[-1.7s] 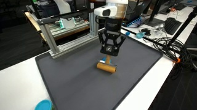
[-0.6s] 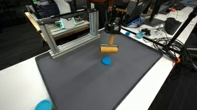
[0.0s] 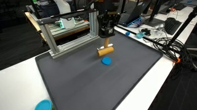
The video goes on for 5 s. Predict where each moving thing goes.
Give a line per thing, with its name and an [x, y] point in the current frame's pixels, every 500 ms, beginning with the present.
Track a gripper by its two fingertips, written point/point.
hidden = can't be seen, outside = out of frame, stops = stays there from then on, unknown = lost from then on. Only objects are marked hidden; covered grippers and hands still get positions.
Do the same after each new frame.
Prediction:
wooden roller: [106, 48] [107, 50] [108, 53] [107, 55] [106, 57] [105, 57] [104, 56] [103, 56] [102, 55] [102, 52] [102, 49]
gripper: [104, 35]/[110, 33] [104, 38]/[110, 36] [106, 42]/[111, 40] [104, 47]/[110, 45] [104, 46]/[110, 45] [104, 46]/[110, 45] [104, 46]/[109, 45] [103, 46]/[109, 45] [103, 46]/[108, 45] [101, 46]/[106, 45] [102, 46]/[107, 44]

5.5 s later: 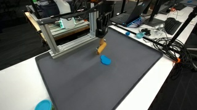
wooden roller: [101, 46] [102, 45] [104, 46] [106, 49] [107, 52] [106, 55] [104, 55] [96, 57] [102, 48] [103, 40] [101, 32]
gripper: [101, 35]/[104, 32] [103, 33]/[103, 29] [104, 33]/[104, 29] [109, 35]/[107, 32] [109, 43]/[107, 39] [108, 45]/[106, 41] [107, 46]/[105, 42] [99, 48]/[99, 44] [102, 43]/[102, 38] [102, 14]/[104, 11] [97, 11]/[100, 8]

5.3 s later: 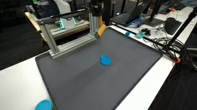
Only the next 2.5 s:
wooden roller: [100, 28] [97, 27] [92, 22] [89, 23] [87, 23] [86, 22]
gripper: [97, 13]/[100, 10] [93, 13]/[97, 10] [87, 7]/[93, 6] [85, 9]/[90, 8] [82, 10]/[88, 9] [81, 9]/[86, 8]

